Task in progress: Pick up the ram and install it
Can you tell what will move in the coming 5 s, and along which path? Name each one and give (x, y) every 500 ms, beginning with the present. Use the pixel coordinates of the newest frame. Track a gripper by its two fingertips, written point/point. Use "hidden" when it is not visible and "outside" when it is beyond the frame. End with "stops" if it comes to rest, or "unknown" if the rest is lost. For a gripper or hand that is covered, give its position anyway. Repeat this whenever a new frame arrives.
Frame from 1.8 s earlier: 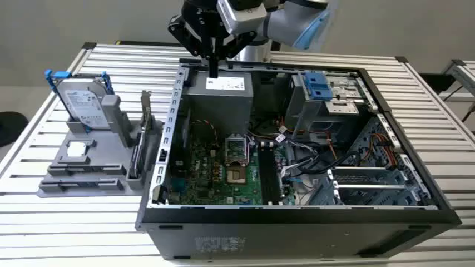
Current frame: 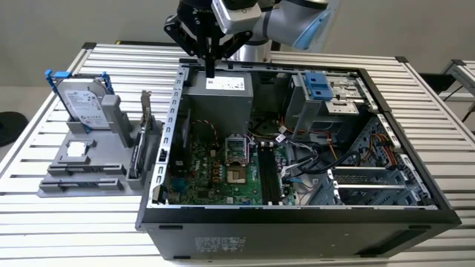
gripper: (212, 75)/(212, 75) (209, 75)/(209, 75) (206, 75)/(206, 75) (203, 75)/(203, 75) (202, 75)/(202, 75) (200, 75)/(200, 75) (198, 75)/(198, 75) (196, 74)/(196, 74) stops

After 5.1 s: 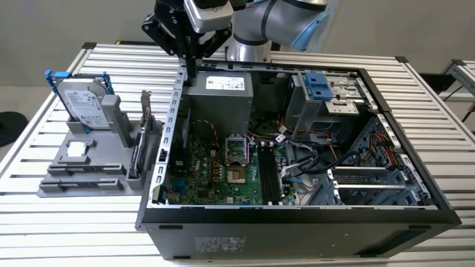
gripper: (194, 74)/(194, 74) (194, 74)/(194, 74) (194, 74)/(194, 74) (194, 74)/(194, 74) (192, 74)/(192, 74) (187, 74)/(187, 74) (180, 74)/(180, 74) (174, 74)/(174, 74) (168, 74)/(168, 74) (163, 74)/(163, 74) (158, 73)/(158, 73)

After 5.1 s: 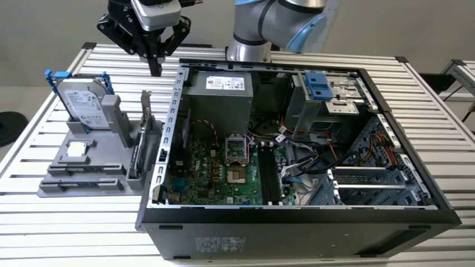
gripper: (157, 73)/(157, 73) (153, 73)/(153, 73) (148, 73)/(148, 73) (143, 73)/(143, 73) (138, 73)/(138, 73) (133, 73)/(133, 73) (127, 72)/(127, 72) (121, 72)/(121, 72) (115, 72)/(115, 72) (109, 72)/(109, 72) (103, 72)/(103, 72)

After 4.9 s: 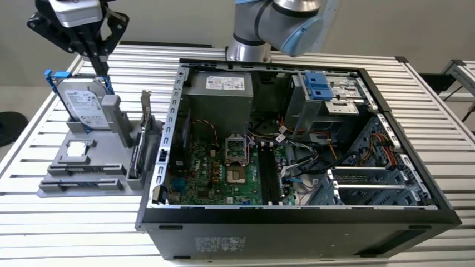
gripper: (104, 72)/(104, 72) (97, 72)/(97, 72) (91, 71)/(91, 71) (84, 71)/(84, 71) (76, 71)/(76, 71) (69, 71)/(69, 71) (63, 71)/(63, 71) stops

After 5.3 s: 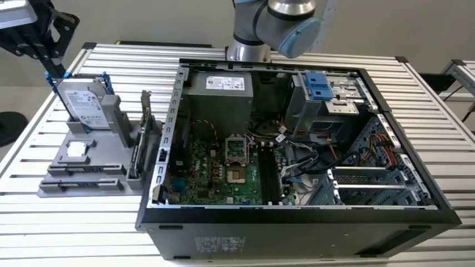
gripper: (60, 75)/(60, 75) (57, 79)/(57, 79) (54, 83)/(54, 83) (51, 87)/(51, 87) (49, 90)/(49, 90) (47, 93)/(47, 93) (45, 96)/(45, 96) (43, 98)/(43, 98) stops

